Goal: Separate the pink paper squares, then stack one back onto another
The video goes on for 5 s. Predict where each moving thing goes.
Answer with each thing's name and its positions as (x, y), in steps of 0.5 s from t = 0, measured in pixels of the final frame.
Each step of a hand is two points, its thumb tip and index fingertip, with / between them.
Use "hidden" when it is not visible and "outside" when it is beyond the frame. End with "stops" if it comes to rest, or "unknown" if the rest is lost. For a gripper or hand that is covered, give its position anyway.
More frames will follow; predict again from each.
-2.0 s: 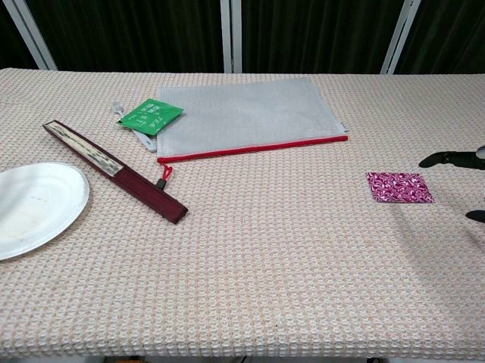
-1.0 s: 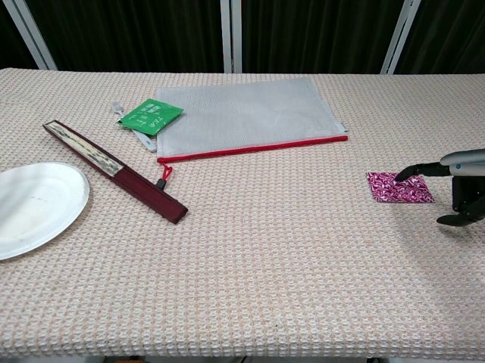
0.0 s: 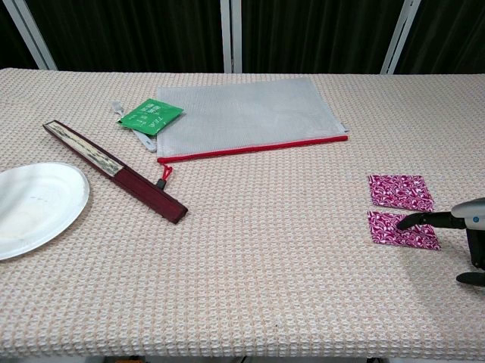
pink patterned paper square: (401, 193) (401, 193) (401, 193) (426, 194) (468, 196) (480, 197) stops
black and silver robot hand: (457, 278)/(397, 227) (449, 237)/(396, 188) (434, 234)/(387, 191) (457, 241)/(411, 197) (483, 237)/(450, 190) (482, 207)/(455, 152) (464, 186)/(431, 127) (434, 203)/(410, 157) (415, 204)/(397, 170) (411, 205)/(395, 174) (409, 204)/(396, 175)

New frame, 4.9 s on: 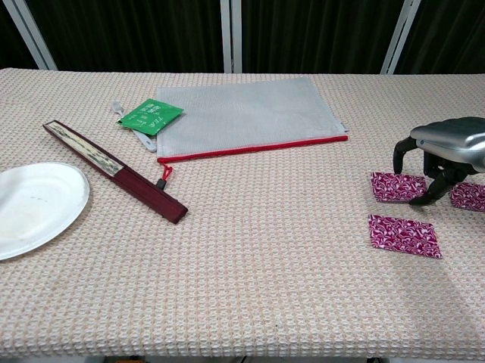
pink patterned paper square: (400, 188) (393, 194) (404, 228) (405, 231) (401, 232) stops
black and silver robot hand: (410, 202)/(397, 173) (406, 211)/(392, 180) (418, 247)/(403, 213) (417, 250)/(405, 216) (414, 250)/(398, 213) (430, 240)/(412, 199) (481, 218)/(472, 176) (483, 214)/(480, 177) (483, 213)/(480, 178) (483, 216)/(482, 186) (483, 211)/(483, 182)

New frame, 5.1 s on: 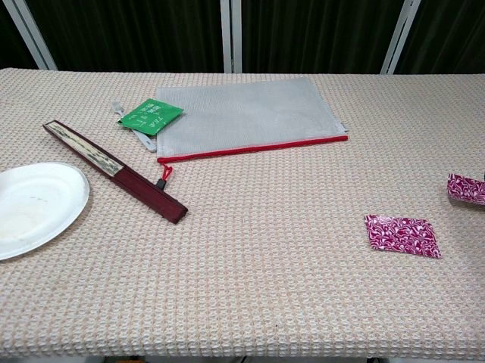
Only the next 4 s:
pink patterned paper square: (480, 191) (445, 208) (406, 226) (400, 228) (400, 233) stops
black and silver robot hand: (483, 209)/(483, 181) (464, 227)/(454, 197) (425, 244)/(413, 212) (419, 247)/(405, 212) (420, 247)/(403, 211) (424, 250)/(406, 213) (425, 256)/(406, 219) (440, 209)/(420, 158) outside

